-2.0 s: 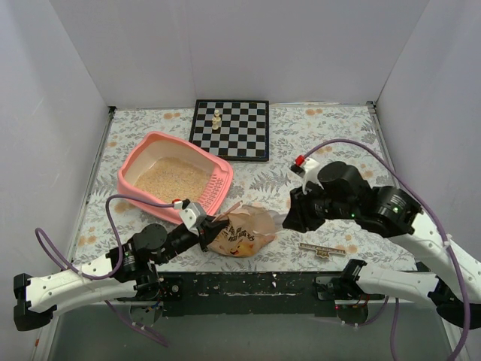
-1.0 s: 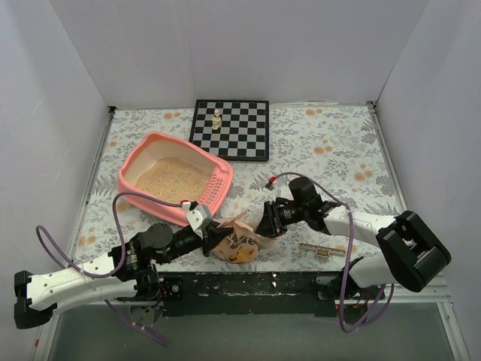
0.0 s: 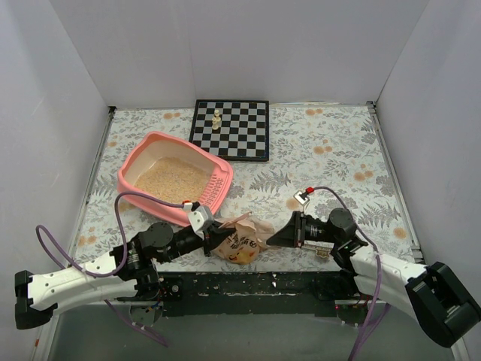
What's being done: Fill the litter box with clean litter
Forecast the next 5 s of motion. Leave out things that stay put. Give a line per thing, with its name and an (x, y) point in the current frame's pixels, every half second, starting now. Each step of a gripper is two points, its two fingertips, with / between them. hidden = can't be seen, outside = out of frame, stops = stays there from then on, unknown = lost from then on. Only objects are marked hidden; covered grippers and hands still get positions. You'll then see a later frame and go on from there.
clear plastic scoop: hidden (271, 238) (273, 237) (274, 236) (276, 233) (274, 229) (276, 225) (279, 225) (281, 213) (258, 183) (221, 160)
robot's left gripper: (236, 228)/(236, 230) (240, 229)/(241, 230) (240, 229)/(241, 230) (241, 229)/(242, 231) (241, 228)/(242, 230) (235, 225)/(235, 226) (232, 221)/(233, 223) (228, 220)/(229, 221) (229, 220)/(230, 221) (228, 223)/(229, 224) (225, 223)/(226, 224)
robot's right gripper: (266, 240)/(266, 240) (276, 239)/(276, 238) (281, 241)/(281, 241) (285, 241)/(286, 244) (290, 240)/(291, 242) (290, 237)/(291, 239) (297, 236)/(297, 238) (302, 239)/(303, 241) (303, 229)/(303, 231) (281, 196)/(281, 198) (238, 163)/(239, 165)

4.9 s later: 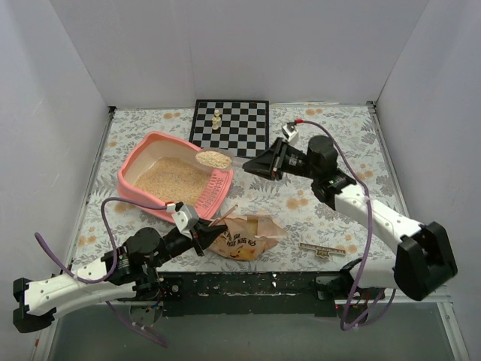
orange cat litter bag: (245, 236) (244, 236) (242, 236) (241, 236) (242, 234) (242, 233) (249, 231) (261, 230) (273, 228) (260, 229) (257, 229)
clear plastic scoop: (222, 160) (209, 160) (195, 159) (210, 161) (257, 162) (304, 164) (318, 165) stops
long beige bag clip: (322, 250) (322, 250) (322, 250) (322, 250) (322, 250) (322, 250) (327, 251) (336, 253) (345, 254) stops
robot's left gripper: (226, 223)/(227, 225) (220, 221)/(221, 222) (220, 221)/(221, 223) (218, 220)/(219, 221) (218, 217)/(219, 218) (223, 216)/(225, 217) (231, 213)/(232, 214) (264, 207)/(265, 208) (258, 210)/(259, 212) (243, 211)/(244, 213) (241, 214)/(242, 215)
robot's right gripper: (243, 165)/(244, 168) (214, 168)/(219, 169) (196, 163)/(201, 160) (221, 173)/(226, 169) (305, 150)/(312, 150) (321, 172)/(327, 173) (312, 175)/(321, 177) (311, 157)/(331, 158) (307, 179)/(328, 171) (291, 201)/(302, 184) (289, 223)/(291, 202)

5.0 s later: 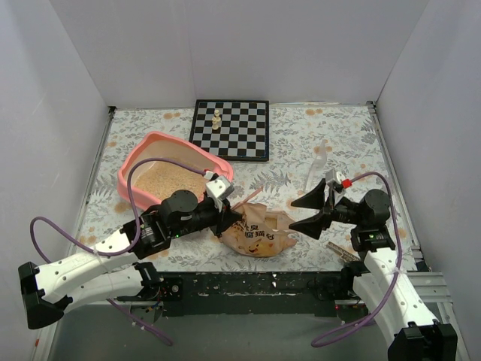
robot's left gripper: (241, 214)/(242, 215) (243, 210)/(244, 212) (242, 210)/(243, 211) (241, 208)/(242, 209) (240, 208)/(241, 209) (228, 215)/(245, 230) (227, 211)/(244, 227) (245, 212)/(246, 213) (239, 213)/(239, 213) (237, 231)/(238, 231) (228, 252)/(229, 251)
robot's right gripper: (289, 224)/(291, 203) (289, 227)/(291, 207) (283, 231)/(284, 211) (277, 232)/(279, 213) (277, 218)/(277, 218) (280, 218)/(280, 218) (282, 218)/(282, 218) (283, 219)/(283, 219) (285, 222)/(285, 222) (286, 237)/(286, 237) (286, 245)/(286, 247)

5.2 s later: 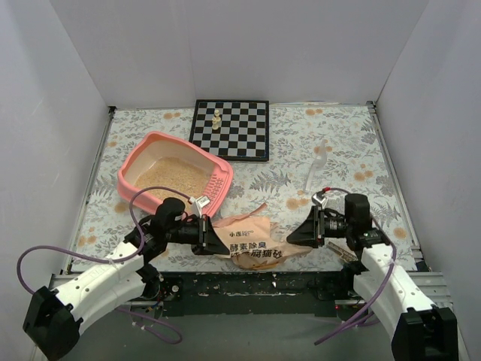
orange cat litter bag: (256, 241) (256, 240) (256, 240) (256, 239) (258, 237) (259, 235) (265, 239) (267, 244) (271, 249) (270, 250) (262, 242)
robot's left gripper: (229, 253)/(230, 252) (229, 249)/(230, 249) (228, 248)/(228, 248) (226, 247)/(227, 246) (219, 219)/(222, 218) (234, 201)/(241, 210) (245, 206)/(251, 228) (252, 221)/(256, 242) (250, 229)/(253, 251) (250, 236)/(253, 257) (249, 238)/(250, 239)
robot's right gripper: (287, 237)/(288, 241) (277, 224)/(282, 212) (260, 251)/(262, 233) (262, 258)/(263, 239) (263, 250)/(263, 250) (270, 242)/(270, 242) (274, 249)/(274, 249) (275, 250)/(275, 250) (275, 251)/(275, 251) (276, 249)/(276, 249) (274, 241)/(274, 241)

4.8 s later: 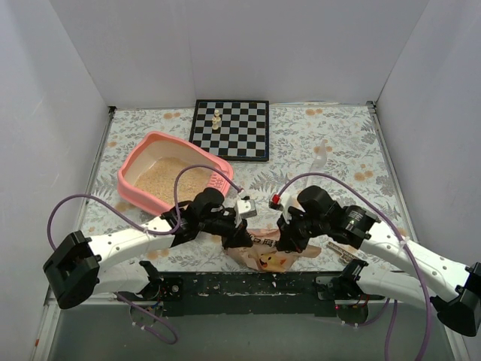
orange cat litter bag: (268, 249) (250, 229) (248, 229) (245, 231) (246, 231) (246, 231) (248, 231) (256, 231) (264, 231) (270, 231) (268, 226)
robot's left gripper: (252, 243)/(252, 245) (242, 221)/(243, 222) (237, 223)/(238, 224) (234, 222)/(235, 223) (233, 223)/(234, 224) (233, 223)/(234, 224) (239, 213)/(240, 214) (243, 215)/(249, 221) (259, 203)/(264, 215) (268, 219)/(268, 221) (264, 213)/(264, 214)
robot's right gripper: (277, 247)/(277, 247) (267, 215)/(267, 215) (271, 215)/(278, 190) (277, 222)/(279, 196) (268, 218)/(269, 192) (264, 223)/(263, 205) (277, 210)/(277, 210) (291, 219)/(291, 219) (291, 220)/(291, 220) (291, 220)/(291, 220) (295, 210)/(303, 197)

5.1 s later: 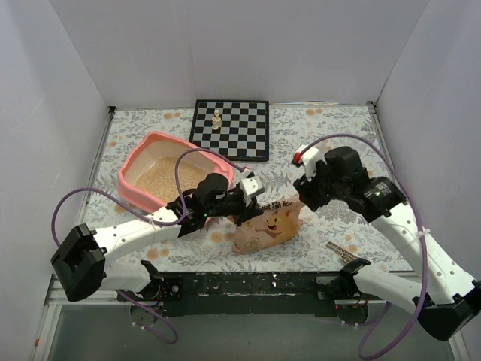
orange cat litter bag: (268, 226) (261, 221) stops
long beige bag clip: (346, 254) (346, 254) (346, 254) (346, 254) (344, 256) (338, 253) (323, 230) (323, 206) (318, 184) (304, 186) (298, 193)
robot's left gripper: (262, 210)/(263, 211) (253, 206)/(254, 207) (253, 208)/(254, 209) (253, 203)/(257, 209) (252, 200)/(258, 210) (250, 198)/(258, 208) (249, 196)/(257, 206) (248, 194)/(258, 207) (266, 171)/(274, 191) (289, 169)/(291, 186) (298, 165)/(297, 181)
robot's right gripper: (299, 199)/(311, 186) (319, 228)/(331, 227) (322, 248)/(338, 249) (321, 245)/(339, 246) (329, 245)/(332, 245) (331, 240)/(331, 240) (327, 207)/(327, 207) (331, 189)/(331, 189) (321, 150)/(321, 150) (305, 164)/(305, 164) (299, 164)/(299, 164)

